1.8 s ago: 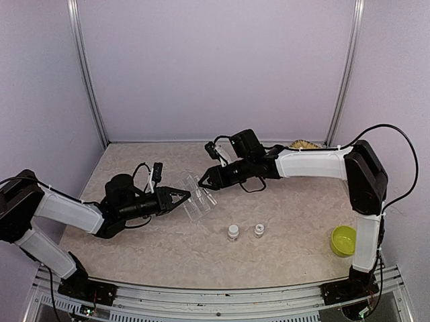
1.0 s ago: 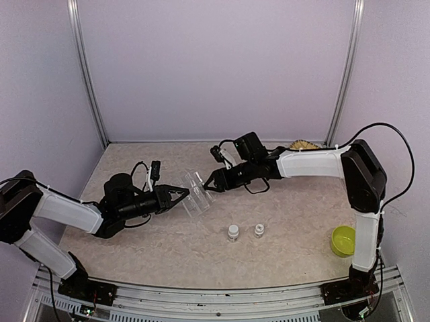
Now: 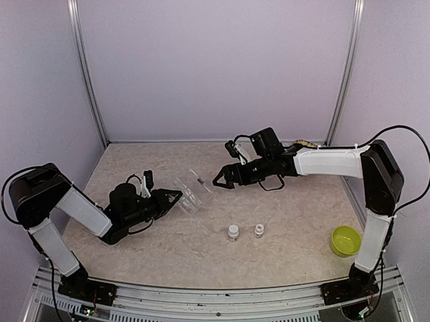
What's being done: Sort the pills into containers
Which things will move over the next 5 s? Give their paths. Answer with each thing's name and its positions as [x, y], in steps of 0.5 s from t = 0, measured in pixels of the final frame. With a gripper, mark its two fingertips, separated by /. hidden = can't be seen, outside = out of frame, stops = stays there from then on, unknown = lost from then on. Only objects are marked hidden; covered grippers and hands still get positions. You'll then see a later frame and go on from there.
clear plastic pill organizer: [191, 193] [187, 197] [182, 202] [177, 207] [173, 210] [169, 213] [165, 215] [164, 215] [167, 215] [175, 215] [186, 212]
robot's left gripper: [178, 196]/[181, 193] [174, 196]/[176, 192] [172, 203]/[175, 197] [164, 209]/[171, 198] [153, 218]/[166, 202] [149, 229]/[164, 212] [135, 223]/[148, 205] [126, 220]/[143, 204] [143, 219]/[157, 206] [154, 225]/[165, 214] [168, 221]/[176, 213]
robot's right gripper: [215, 182]/[232, 180] [219, 184]/[236, 182] [219, 184]/[237, 183] [203, 191]/[220, 188] [194, 197]/[212, 193] [190, 198]/[207, 194] [189, 198]/[207, 194] [189, 199]/[207, 194] [190, 201]/[208, 196] [197, 197]/[215, 192] [212, 189]/[231, 184]

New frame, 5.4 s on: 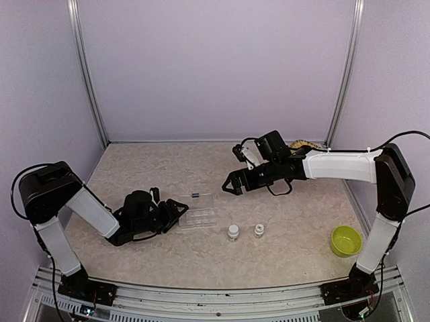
robot's left gripper: [178, 217]/[187, 207] [159, 197]/[175, 184] [132, 170]/[153, 160] [133, 168]/[156, 164] [161, 174]/[182, 180] [200, 177]/[218, 193] [214, 186]/[232, 206] [224, 200]/[240, 221] [228, 204]/[244, 225] [228, 210]/[243, 229] [227, 216]/[241, 232]
robot's right gripper: [224, 188]/[243, 182] [237, 185]/[256, 180] [258, 167]/[279, 160] [270, 168]/[294, 162] [269, 171]/[292, 162] [275, 176]/[297, 167] [278, 177]/[301, 168] [280, 178]/[303, 170] stops

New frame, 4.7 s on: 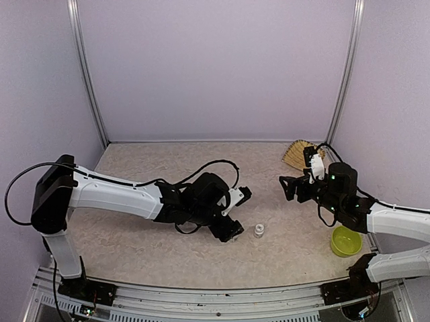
larger white pill bottle: [233, 233] [233, 233] [233, 233] [233, 232] [232, 232] [232, 232] [233, 229] [233, 223] [232, 210] [235, 200] [236, 198]
robot's left gripper: [228, 213]/[242, 231] [227, 217]/[240, 232] [227, 220]/[237, 233] [228, 225]/[236, 234] [231, 224]/[237, 232] [231, 227]/[236, 234] [232, 227]/[236, 233] [230, 216]/[235, 223] [226, 203]/[230, 211] [228, 191]/[231, 201] [227, 193]/[230, 202]
robot's right gripper: [280, 178]/[304, 171] [281, 178]/[304, 171] [281, 178]/[304, 171] [281, 178]/[304, 171] [281, 178]/[304, 171] [281, 178]/[304, 171] [280, 178]/[303, 171] [269, 187]/[286, 173] [262, 212]/[260, 189] [251, 216]/[239, 191] [239, 209]/[229, 191]

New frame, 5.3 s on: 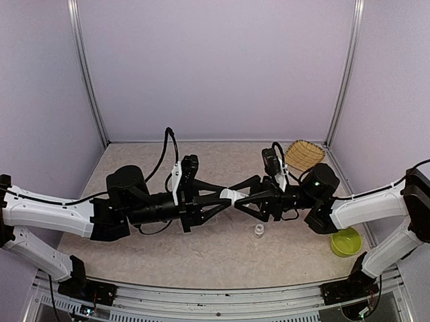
larger white pill bottle: [235, 197] [234, 195] [236, 185] [236, 189] [229, 190] [223, 188] [221, 184] [223, 180] [225, 180] [227, 181] [229, 182]
robot's left gripper: [227, 192]/[230, 201] [225, 189]/[229, 197] [225, 179]/[235, 188] [222, 173]/[236, 189] [225, 167]/[236, 187] [223, 171]/[231, 189] [220, 172]/[228, 187] [218, 173]/[226, 188] [215, 172]/[225, 186] [208, 167]/[218, 182] [218, 176]/[225, 191]
robot's right gripper: [235, 205]/[229, 192] [234, 200]/[230, 192] [235, 192]/[234, 182] [233, 196]/[231, 186] [223, 198]/[221, 190] [221, 193]/[219, 186] [221, 185]/[221, 179] [223, 181]/[223, 176] [224, 186]/[223, 179] [229, 185]/[228, 178] [229, 187]/[228, 180]

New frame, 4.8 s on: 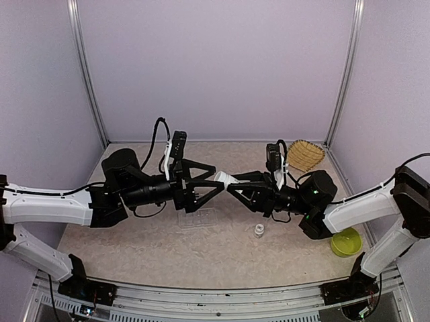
larger white pill bottle: [228, 182] [229, 183] [230, 184] [230, 185] [230, 185] [230, 184] [232, 184] [236, 186] [241, 188] stops
robot's left gripper: [215, 170]/[223, 186] [217, 172]/[222, 186] [215, 171]/[219, 183] [217, 175]/[219, 184] [219, 177]/[221, 183] [220, 175]/[221, 179] [216, 171]/[219, 171] [190, 163]/[195, 162] [158, 180]/[164, 179] [147, 193]/[154, 192] [149, 203]/[155, 202]
robot's right gripper: [229, 186]/[228, 179] [229, 187]/[228, 180] [230, 188]/[228, 181] [229, 189]/[227, 182] [229, 190]/[227, 183] [229, 189]/[228, 182] [230, 192]/[231, 184] [238, 190]/[237, 182] stops

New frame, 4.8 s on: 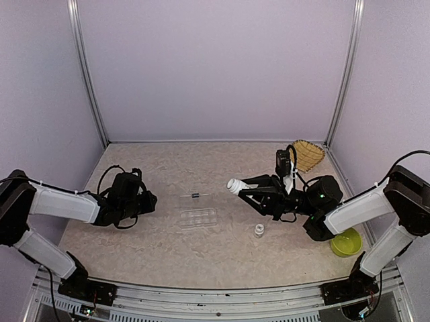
larger white pill bottle: [241, 188] [238, 195] [234, 206] [230, 209] [228, 206] [228, 203] [228, 206] [227, 209] [227, 212] stops
robot's left gripper: [148, 200]/[155, 199] [149, 205]/[156, 204] [149, 208]/[158, 207] [146, 207]/[162, 204] [144, 202]/[164, 197] [155, 206]/[176, 203] [160, 210]/[181, 207] stops
robot's right gripper: [240, 192]/[238, 184] [237, 198]/[235, 190] [231, 209]/[230, 204] [226, 210]/[225, 206] [226, 204]/[226, 200] [225, 203]/[225, 199] [224, 209]/[224, 204] [223, 213]/[223, 208] [224, 214]/[224, 210] [223, 216]/[224, 212] [224, 218]/[225, 214]

